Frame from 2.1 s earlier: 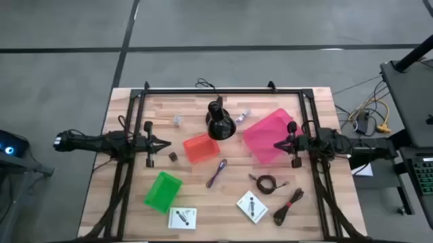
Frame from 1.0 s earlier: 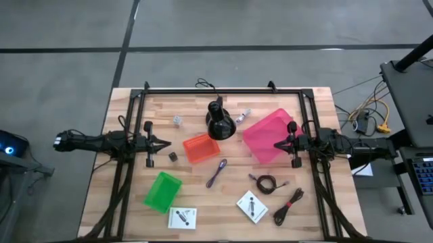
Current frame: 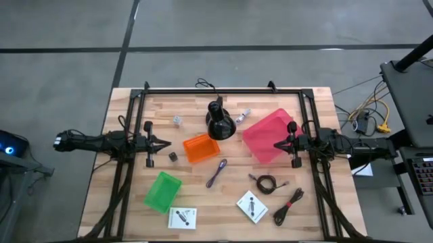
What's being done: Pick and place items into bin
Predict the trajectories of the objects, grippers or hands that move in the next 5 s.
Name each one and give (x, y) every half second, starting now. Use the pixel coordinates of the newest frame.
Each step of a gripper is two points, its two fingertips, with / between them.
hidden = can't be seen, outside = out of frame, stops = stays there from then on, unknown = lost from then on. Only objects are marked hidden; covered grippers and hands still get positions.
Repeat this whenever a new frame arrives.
robot's left gripper: (171, 143)/(171, 143) (171, 143)/(171, 143) (171, 143)/(171, 143) (171, 143)/(171, 143) (171, 143)/(171, 143) (171, 143)/(171, 143) (171, 143)/(171, 143) (170, 143)/(170, 143) (169, 141)/(169, 141) (168, 136)/(168, 141) (164, 131)/(165, 138)
robot's right gripper: (273, 146)/(273, 146) (273, 146)/(273, 146) (273, 146)/(273, 146) (273, 146)/(273, 146) (273, 146)/(273, 146) (273, 146)/(273, 146) (273, 146)/(273, 146) (273, 145)/(273, 145) (277, 141)/(277, 141) (279, 135)/(280, 128) (283, 133)/(284, 124)

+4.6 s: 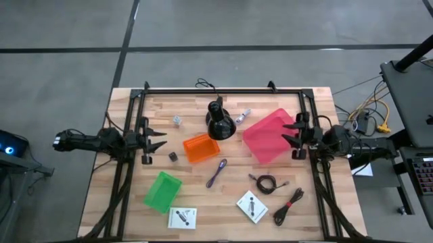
robot's right gripper: (282, 133)/(282, 126) (281, 133)/(282, 124) (265, 133)/(266, 125) (259, 151)/(258, 143) (259, 159)/(259, 152) (261, 164)/(261, 158) (267, 178)/(267, 172) (268, 181)/(268, 175) (268, 182)/(268, 176) (268, 183)/(268, 176) (264, 184)/(264, 178)

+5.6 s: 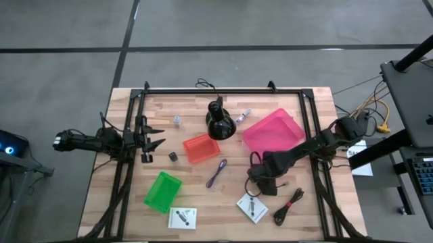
coiled black cable: (267, 184) (267, 184) (267, 183) (267, 184) (267, 185) (269, 183) hidden hidden hidden hidden (283, 128)
robot's right gripper: (266, 181)/(266, 174) (266, 180)/(266, 174) (266, 179)/(266, 176) (267, 180)/(267, 179) (264, 183)/(264, 182) (267, 181)/(267, 180) (270, 171)/(270, 170) (269, 156)/(269, 155) (271, 142)/(271, 141) (278, 132)/(278, 131) (285, 122)/(285, 122)

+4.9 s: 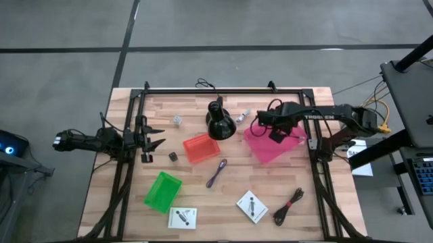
robot's right gripper: (285, 124)/(285, 123) (287, 121)/(288, 121) (287, 123)/(288, 122) (286, 123)/(286, 123) (285, 123)/(286, 122) (284, 124)/(287, 121) (281, 125)/(284, 122) (274, 141)/(276, 137) (267, 161)/(268, 157) (274, 191)/(273, 187) (278, 203)/(276, 195)

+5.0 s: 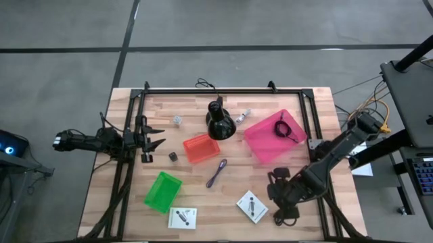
black cable bundle with red tie: (288, 207) (288, 207) (288, 207) (288, 207) (288, 207) (288, 207) (287, 205) (286, 203) (284, 200) (280, 185) (275, 161)
robot's right gripper: (278, 203)/(276, 195) (283, 212)/(280, 203) (289, 219)/(285, 210) (287, 214)/(284, 206) (289, 215)/(284, 207) (290, 212)/(286, 204) (288, 209)/(287, 206) (288, 210)/(287, 208) (288, 205)/(286, 203) (280, 187)/(279, 185) (277, 161)/(276, 158)

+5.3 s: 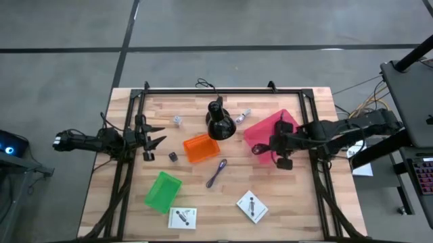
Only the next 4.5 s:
black cable bundle with red tie: (271, 146) (279, 135) (280, 132) (280, 132) (279, 133) stops
robot's right gripper: (273, 149)/(273, 147) (276, 135)/(277, 133) (280, 128)/(281, 127) (277, 133)/(278, 131) (276, 135)/(278, 132) (278, 136)/(280, 132) (272, 129)/(273, 125) (257, 120)/(257, 114) (254, 103)/(255, 92) (250, 102)/(250, 92)

